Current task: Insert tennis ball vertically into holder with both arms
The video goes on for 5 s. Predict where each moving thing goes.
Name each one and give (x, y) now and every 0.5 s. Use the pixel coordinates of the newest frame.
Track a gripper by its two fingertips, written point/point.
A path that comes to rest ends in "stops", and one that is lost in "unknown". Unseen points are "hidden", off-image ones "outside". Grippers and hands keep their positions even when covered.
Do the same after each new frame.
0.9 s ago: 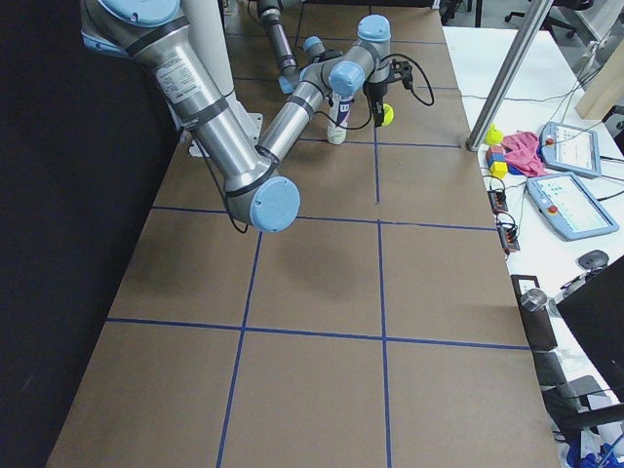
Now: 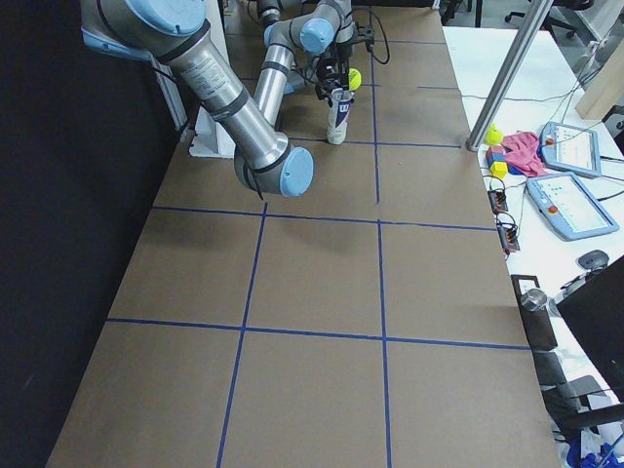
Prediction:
yellow tennis ball: (351, 79) (349, 77) (347, 74) (343, 96) (338, 120) (336, 131) (336, 132) (336, 132) hidden hidden hidden
robot's left gripper: (354, 101)/(335, 105) (354, 102)/(335, 106) (354, 102)/(334, 106) (354, 102)/(334, 106) (353, 102)/(334, 106) (352, 103)/(332, 107) (352, 102)/(332, 106) (353, 99)/(333, 103) (353, 91)/(332, 95) (355, 82)/(334, 87) (362, 74)/(341, 81)
robot's right gripper: (345, 77)/(346, 90) (339, 76)/(339, 87) (342, 73)/(342, 84) (342, 73)/(343, 85) (341, 69)/(342, 85) (342, 73)/(344, 89) (357, 87)/(361, 104) (368, 100)/(375, 117) (373, 111)/(382, 128) (377, 123)/(387, 141) (384, 147)/(397, 166)

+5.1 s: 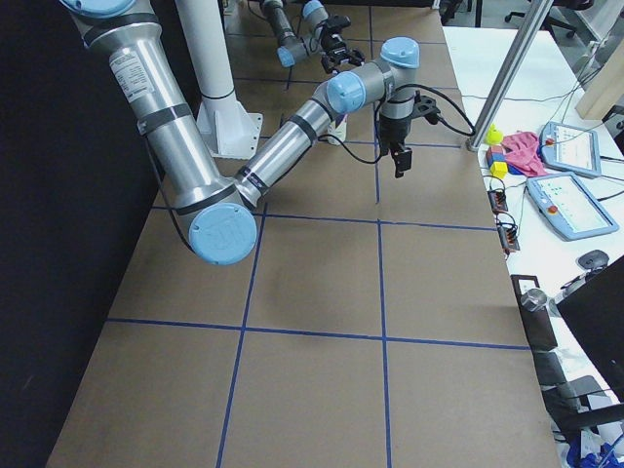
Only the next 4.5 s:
robot's left gripper: (365, 73)/(345, 80) (380, 70)/(361, 78) (397, 57)/(379, 65) (408, 33)/(391, 43) outside/(393, 4) outside outside outside stops
robot's right gripper: (385, 155)/(398, 175) (383, 185)/(398, 209) (369, 223)/(384, 251) (355, 246)/(367, 277) (345, 284)/(356, 316) (335, 296)/(344, 330) (324, 304)/(332, 338) (320, 308)/(326, 342) (319, 310)/(325, 345) (318, 313)/(323, 347)

